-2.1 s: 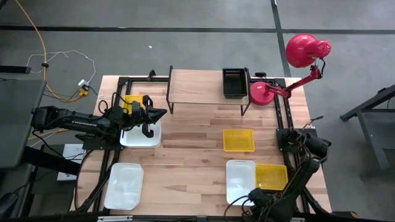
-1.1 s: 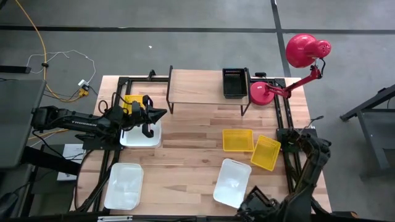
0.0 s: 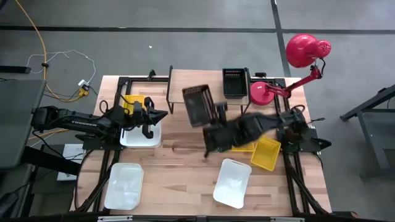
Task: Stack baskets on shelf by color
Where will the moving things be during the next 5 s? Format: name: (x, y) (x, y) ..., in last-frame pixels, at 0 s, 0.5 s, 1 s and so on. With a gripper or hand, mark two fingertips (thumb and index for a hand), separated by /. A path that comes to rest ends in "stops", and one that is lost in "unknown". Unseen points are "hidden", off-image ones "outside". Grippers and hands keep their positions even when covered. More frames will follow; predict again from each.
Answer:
black basket: (199, 105) (228, 89) (238, 78) (235, 75) (235, 79) (235, 80) stops
person's hand: outside outside outside outside outside outside outside (387, 156)/(383, 151) (382, 158)/(377, 152) outside (388, 172)/(389, 166)
robot's right gripper: (212, 122)/(212, 122) (240, 106)/(240, 106) (246, 94)/(246, 94) (242, 89)/(242, 89) (243, 91)/(243, 91) (243, 93)/(243, 93) (242, 95)/(243, 91) (249, 110)/(252, 104) (258, 135)/(262, 130) (251, 134)/(256, 131) (249, 136)/(254, 133)

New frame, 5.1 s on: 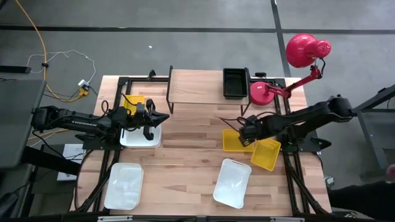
yellow basket: (238, 140) (241, 144) (226, 141) (205, 122) (204, 101) (210, 92) (211, 92) (210, 91) (210, 90) stops
yellow basket: (266, 153) (272, 157) (274, 159) stops
person's hand: (388, 172)/(389, 166) (372, 158)/(371, 152) (357, 127)/(357, 119) (360, 93)/(371, 84) outside outside outside outside outside outside outside
robot's right gripper: (249, 136)/(254, 133) (251, 134)/(252, 133) (236, 126)/(236, 126) (209, 105)/(209, 105) (201, 80)/(201, 80) (204, 79)/(204, 79) (204, 78)/(204, 78) (204, 77)/(204, 77) (205, 76)/(205, 76) (207, 74)/(208, 68) (212, 88)/(212, 86)

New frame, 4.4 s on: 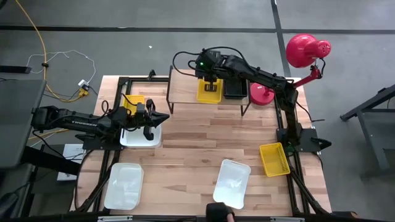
robot's right gripper: (207, 74)/(207, 69) (212, 78)/(212, 74) (212, 114)/(212, 114) (212, 104)/(212, 104) (210, 102)/(210, 102) (230, 130)/(230, 130) (252, 155)/(252, 155) (273, 158)/(273, 158) (269, 149)/(272, 147) (269, 148)/(275, 141) (266, 148)/(269, 141)

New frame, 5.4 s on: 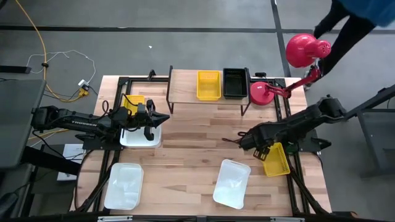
yellow basket: (275, 160) (275, 160) (275, 160) (275, 160) (275, 162) (275, 162) (275, 162) (274, 163) (259, 157) (225, 140) (215, 116)
white plastic basket: (232, 184) (232, 184) (232, 184) (232, 184) (232, 184) (232, 184) (232, 184) (232, 184) (230, 183) (226, 181) (225, 181)
robot's right gripper: (266, 147)/(269, 140) (266, 158)/(273, 154) (262, 150)/(269, 149) (262, 141)/(270, 142) (261, 140)/(269, 141) (260, 148)/(264, 141) (269, 148)/(269, 140) (268, 149)/(269, 143) (269, 149)/(269, 149) (234, 126)/(234, 126) (210, 77)/(210, 77)

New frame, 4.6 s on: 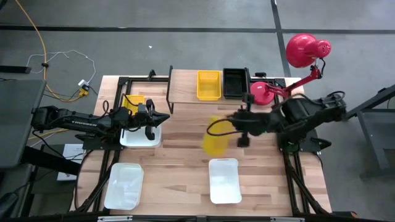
yellow basket: (218, 136) (214, 111) (211, 86) (212, 79) (212, 80) (212, 81) (212, 81) (212, 83) stops
robot's left gripper: (170, 116)/(170, 116) (170, 116)/(170, 116) (170, 116)/(170, 116) (170, 117)/(170, 117) (170, 117)/(170, 117) (170, 117)/(170, 117) (171, 119)/(171, 119) (171, 118)/(171, 118) (171, 119)/(171, 119) (170, 122)/(170, 122) (170, 125)/(170, 125)
robot's right gripper: (226, 117)/(226, 117) (211, 72)/(211, 72) (216, 68)/(216, 68) (216, 68)/(216, 67) (213, 69)/(214, 62) (208, 61)/(208, 60) (211, 61)/(211, 61) (212, 65)/(212, 65) (215, 67)/(215, 67) (217, 76)/(217, 76) (230, 92)/(230, 92)

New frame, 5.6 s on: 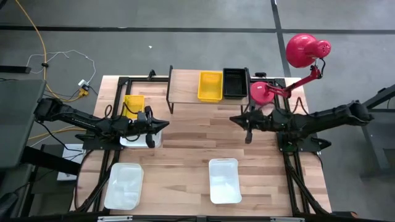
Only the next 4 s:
robot's left gripper: (169, 123)/(169, 123) (169, 123)/(169, 123) (170, 108)/(170, 108) (151, 80)/(157, 84) (150, 91)/(157, 94) (140, 91)/(147, 94) (137, 100)/(143, 102) (140, 101)/(145, 102) (140, 102)/(146, 103)

